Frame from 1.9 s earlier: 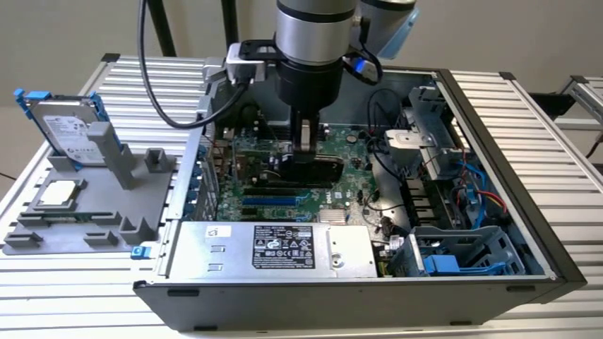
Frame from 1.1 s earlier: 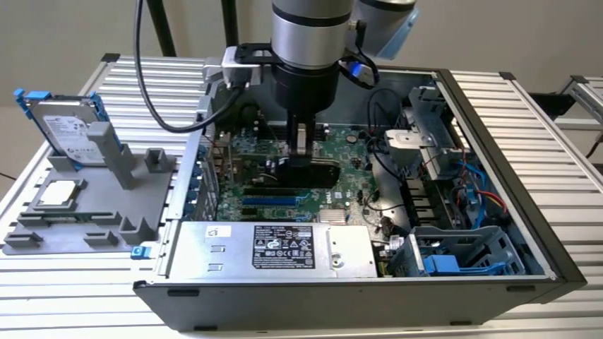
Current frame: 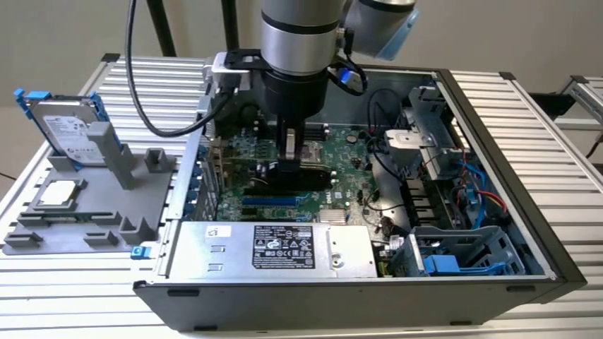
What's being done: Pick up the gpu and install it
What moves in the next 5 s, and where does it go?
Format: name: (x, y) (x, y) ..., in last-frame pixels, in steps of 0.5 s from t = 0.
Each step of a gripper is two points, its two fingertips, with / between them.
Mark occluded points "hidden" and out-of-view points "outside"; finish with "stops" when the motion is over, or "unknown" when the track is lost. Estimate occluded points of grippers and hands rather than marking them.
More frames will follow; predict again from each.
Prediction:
black graphics card: (277, 176) (275, 178) (273, 180) (272, 181) (271, 182) (271, 182) (270, 183) (269, 184) stops
gripper: (286, 171)/(286, 171) (283, 174)/(283, 174) (283, 176)/(283, 176) (282, 178)/(282, 178) (281, 178)/(281, 178) (281, 179)/(281, 179) (281, 180)/(281, 180) (279, 181)/(279, 181) stops

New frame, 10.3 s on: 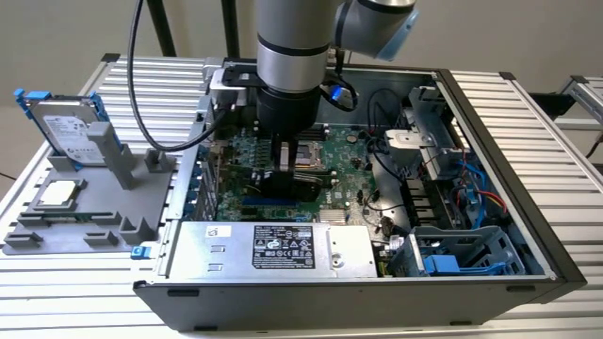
gripper: (280, 182)/(280, 182) (281, 178)/(281, 178) (283, 178)/(283, 178) (292, 178)/(292, 178) (294, 177)/(294, 177) (287, 178)/(287, 178) (283, 179)/(283, 179) (279, 179)/(279, 179) (276, 180)/(276, 180) stops

